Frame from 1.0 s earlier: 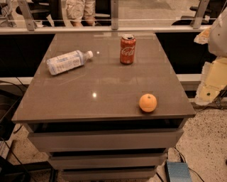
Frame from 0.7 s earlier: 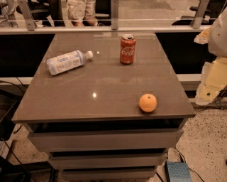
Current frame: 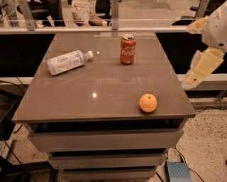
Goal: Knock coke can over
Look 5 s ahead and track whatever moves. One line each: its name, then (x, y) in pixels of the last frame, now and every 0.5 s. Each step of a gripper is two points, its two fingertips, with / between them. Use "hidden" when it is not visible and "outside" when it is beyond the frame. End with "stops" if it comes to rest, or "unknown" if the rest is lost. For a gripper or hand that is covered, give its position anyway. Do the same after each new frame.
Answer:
red coke can: (128, 49) (128, 49) (128, 49) (128, 49) (128, 49) (128, 49) (127, 49) (126, 50) (120, 53) (115, 61) (111, 70)
robot gripper: (184, 86)/(187, 29) (171, 79)/(176, 28) (159, 72)/(165, 27) (154, 71)/(162, 29) (143, 66)/(155, 30) (136, 66)/(148, 32) (129, 66)/(140, 34) (123, 66)/(132, 36) (119, 65)/(122, 34) (120, 68)/(123, 37) (122, 70)/(124, 39)

